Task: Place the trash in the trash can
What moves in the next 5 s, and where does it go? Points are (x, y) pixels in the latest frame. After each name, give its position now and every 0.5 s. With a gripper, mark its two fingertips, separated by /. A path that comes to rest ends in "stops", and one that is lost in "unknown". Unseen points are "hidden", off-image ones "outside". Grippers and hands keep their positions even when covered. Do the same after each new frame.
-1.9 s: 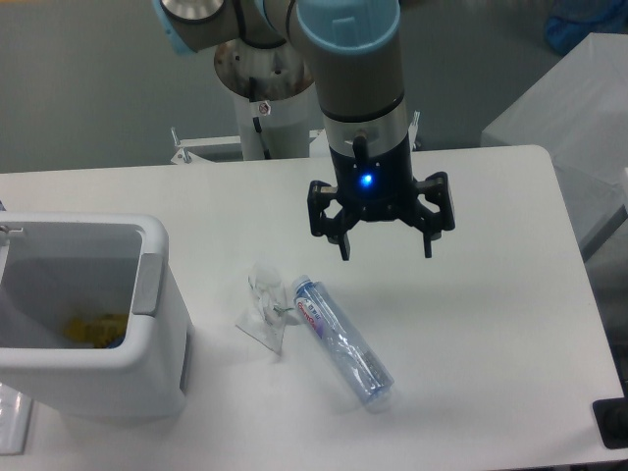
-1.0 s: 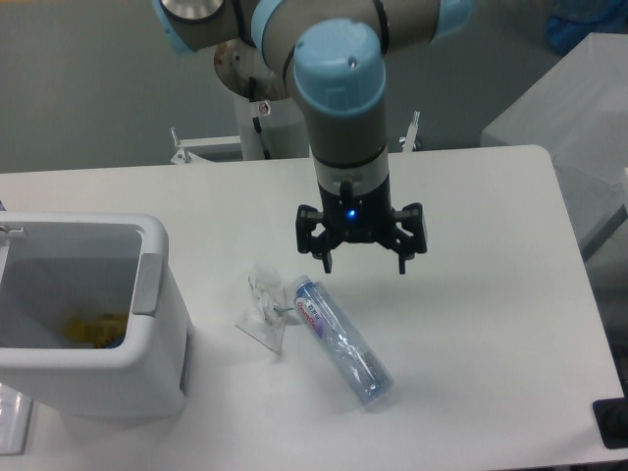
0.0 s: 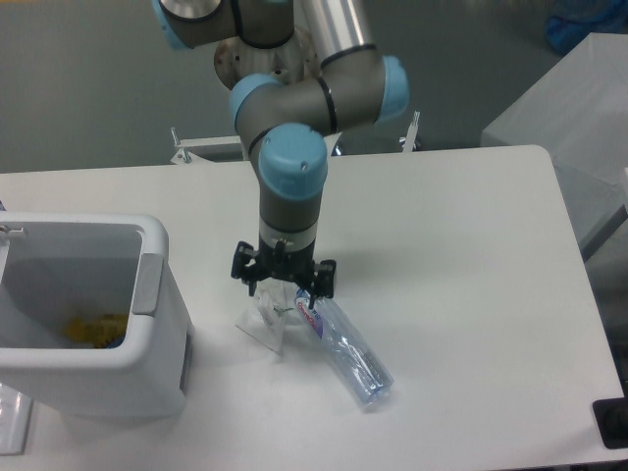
crumpled clear plastic wrapper: (266, 310) (266, 310) (270, 318) (276, 328) (276, 338) (275, 347) (181, 327) (88, 307) (56, 305) (73, 316) (90, 328)
gripper: (311, 302)/(257, 290) (296, 321)/(245, 308) (284, 324)/(263, 319) (274, 324)/(274, 324) (267, 324)/(267, 324) (287, 332)/(287, 332) (243, 294)/(243, 294) (89, 276)/(89, 276) (51, 292)/(12, 279) (148, 298)/(60, 279) (313, 311)/(242, 312)

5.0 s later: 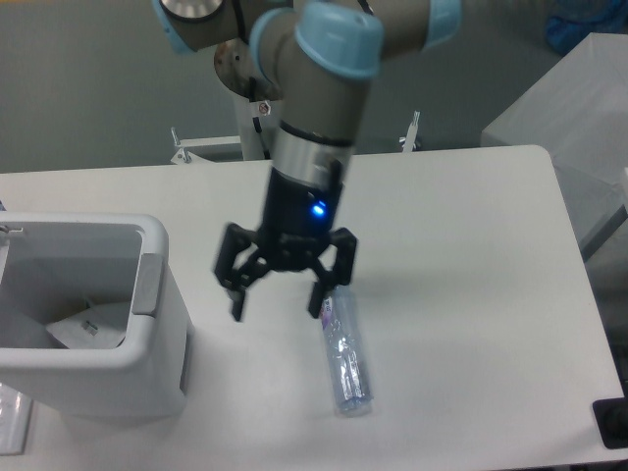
clear plastic bottle: (343, 343) (343, 343) (343, 343) (343, 343) (343, 343) (344, 343) (346, 341) (350, 335) (337, 325) (243, 295) (110, 282)
gripper: (313, 311)/(242, 312) (365, 342)/(306, 355) (380, 364)/(326, 374) (380, 375)/(326, 378) (380, 383)/(328, 387) (372, 386)/(335, 388) (368, 385)/(337, 387) (390, 378)/(354, 381) (384, 369)/(336, 376) (285, 331)/(227, 330) (117, 321)/(54, 312)

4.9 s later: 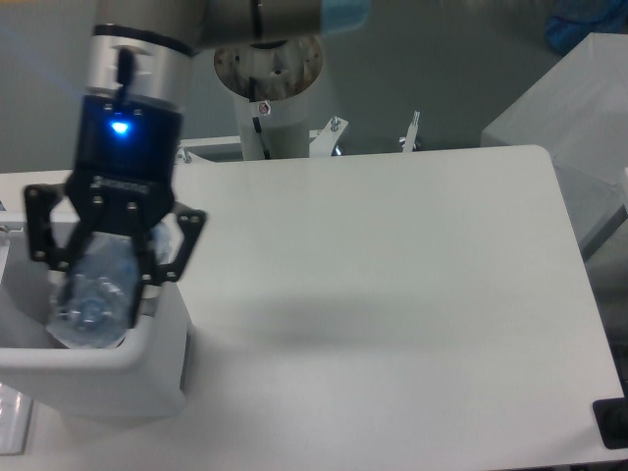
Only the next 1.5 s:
clear plastic bottle: (110, 281) (108, 292) (105, 304) (103, 315)
gripper: (135, 322)/(72, 313) (48, 337)/outside (51, 343)/outside (162, 356)/(65, 342)

